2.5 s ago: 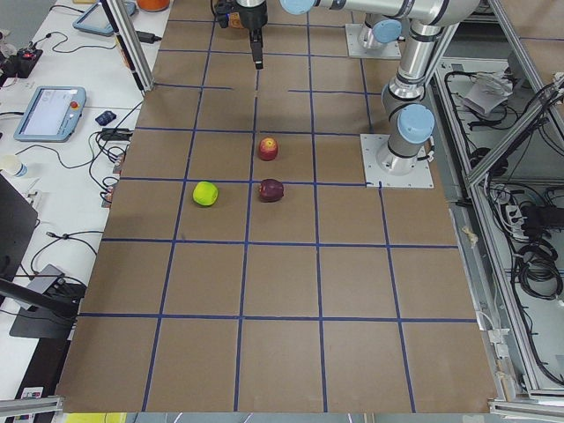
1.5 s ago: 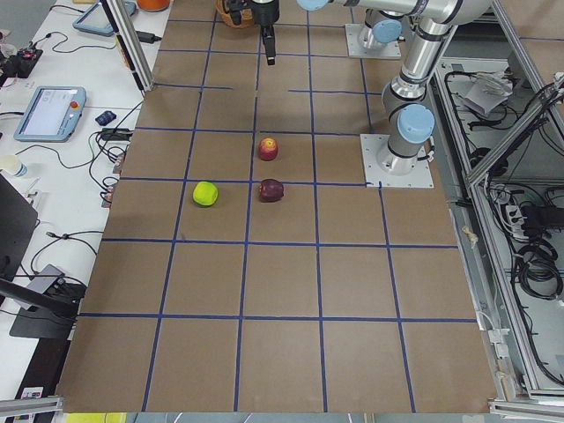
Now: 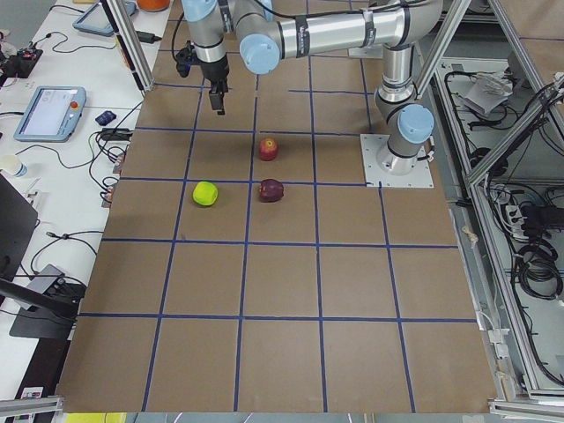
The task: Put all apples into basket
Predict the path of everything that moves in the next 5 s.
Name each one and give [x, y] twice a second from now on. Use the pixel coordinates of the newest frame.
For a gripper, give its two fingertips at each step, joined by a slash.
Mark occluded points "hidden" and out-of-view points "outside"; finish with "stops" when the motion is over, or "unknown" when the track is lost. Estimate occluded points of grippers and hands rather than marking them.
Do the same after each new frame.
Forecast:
green apple: [205, 193] [205, 193] [205, 193] [205, 192] [205, 188] [204, 184] [211, 159] [224, 116] [238, 74] [246, 70] [252, 76]
robot's left gripper: [223, 113]/[226, 92] [195, 168]/[204, 147] [191, 194]/[200, 173] [199, 198]/[209, 177] [202, 207]/[211, 186] [205, 208]/[213, 189] [207, 151]/[210, 132] [225, 88]/[225, 73] [242, 76]/[241, 63] [260, 85]/[259, 72] [258, 86]/[257, 71]
robot's right gripper: outside outside outside outside outside outside outside outside outside [289, 3]/outside [287, 7]/outside

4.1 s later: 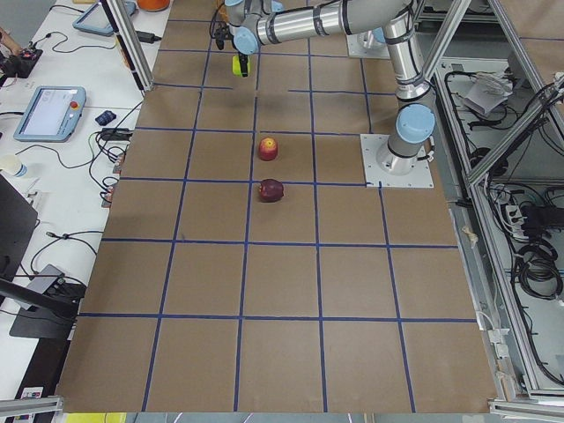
green apple: [241, 65] [247, 71] [253, 77] [257, 81] [257, 81] [257, 81] [257, 81] [257, 78] [255, 60] [253, 43] hidden
robot's left gripper: [247, 78]/[246, 64] [260, 86]/[259, 73] [255, 86]/[254, 71] [237, 69]/[234, 51] [244, 59]/[243, 41] [246, 72]/[244, 54] [235, 91]/[236, 72] [227, 128]/[228, 107] [230, 178]/[232, 157] [234, 193]/[239, 172] [259, 197]/[263, 176]
robot's right gripper: outside [289, 4]/outside [286, 7]/outside [274, 14]/[277, 3] [261, 40]/[264, 30] [257, 67]/[260, 56] [255, 80]/[259, 69] [255, 86]/[259, 75] [256, 87]/[259, 77] [252, 63]/[256, 53] [245, 14]/[250, 4]

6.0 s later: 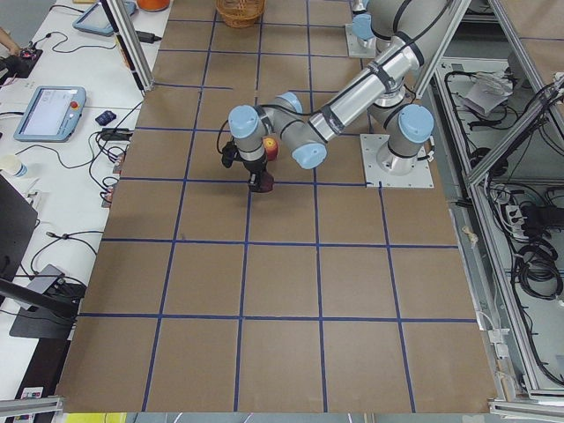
dark red apple: [261, 182] [258, 124] [255, 72] [254, 78] [242, 82] [230, 87] [219, 92] [215, 91] stops
red-yellow apple: [268, 149] [268, 149] [268, 149] [268, 149] [268, 149] [268, 149] [268, 149] [268, 149] [268, 148] [264, 133] [260, 118]
robot's left gripper: [261, 191]/[265, 174] [254, 114]/[253, 99] [256, 80]/[255, 65] [254, 85]/[255, 72] [244, 86]/[244, 69] [234, 113]/[234, 94] [255, 146]/[254, 128] [269, 158]/[267, 140] [272, 157]/[271, 139] [265, 147]/[265, 133] [262, 125]/[261, 110]
robot's right gripper: outside outside outside outside outside outside [239, 10]/outside [228, 29]/[232, 19] [217, 53]/[222, 44] [212, 76]/[217, 66] [209, 90]/[215, 80]

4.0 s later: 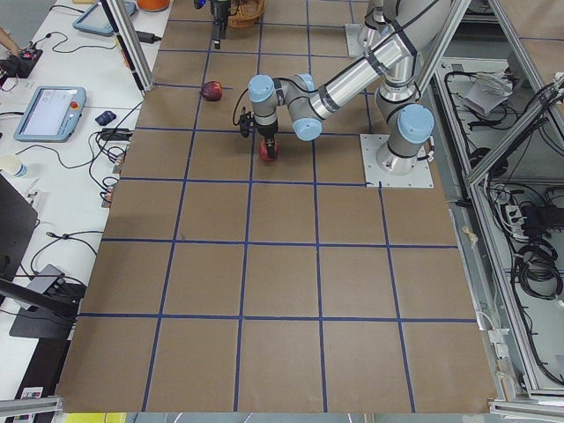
dark red apple: [211, 91] [211, 91] [211, 91] [209, 84] [204, 71] [200, 59] hidden hidden hidden hidden hidden
red-yellow apple: [268, 149] [264, 134] [261, 120] [260, 108] [262, 98] [264, 89] [264, 86] [264, 83] stops
robot's left gripper: [272, 157]/[271, 139] [266, 149]/[265, 134] [262, 127]/[261, 111] [265, 116]/[264, 102] [268, 108]/[266, 94] [269, 95]/[266, 81] [271, 87]/[269, 73] [268, 85]/[266, 68] [255, 82]/[253, 63] [263, 76]/[262, 57] [277, 63]/[275, 45]
robot's right gripper: [218, 51]/[223, 42] [212, 75]/[218, 65] [209, 89]/[215, 79] [211, 97]/[218, 88] [210, 97]/[217, 89] [200, 63]/[207, 55] [204, 25]/[211, 16] outside outside outside outside

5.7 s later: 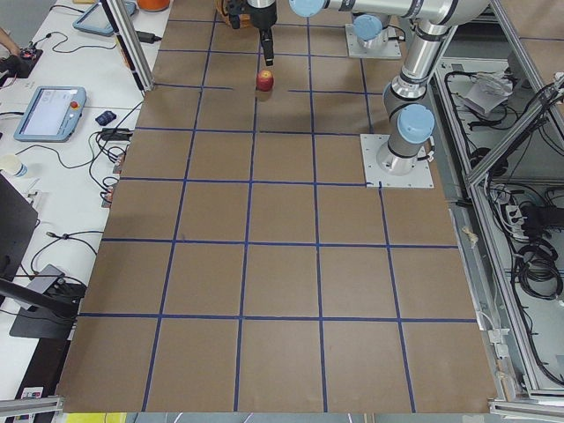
red-yellow apple: [264, 81] [264, 81] [264, 81] [264, 81] [264, 81] [264, 81] [264, 81] [253, 62] [242, 42] [236, 28] [236, 18]
robot's left gripper: [270, 66]/[266, 46] [272, 72]/[269, 54] [269, 70]/[265, 52] [269, 75]/[267, 57] [270, 74]/[268, 56] [271, 73]/[268, 55] [271, 74]/[268, 56] [274, 76]/[271, 59] stops
robot's right gripper: outside [235, 4]/outside [235, 38]/[239, 25] [242, 65]/[245, 51] [249, 79]/[252, 66] [258, 86]/[261, 72] [264, 88]/[266, 74] [261, 86]/[263, 74] [241, 57]/[245, 46] [228, 16]/[231, 5] [230, 0]/outside

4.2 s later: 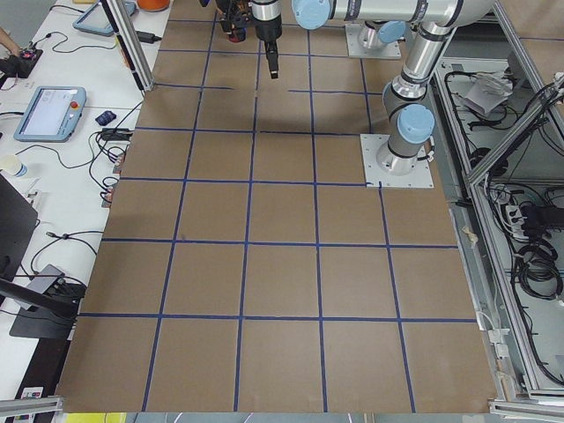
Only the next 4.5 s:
red-yellow apple: [236, 33] [236, 23] [236, 14] [236, 4] [234, 5] stops
robot's right gripper: [232, 36]/[236, 25] [228, 6]/outside outside [236, 3]/outside outside outside outside outside stops

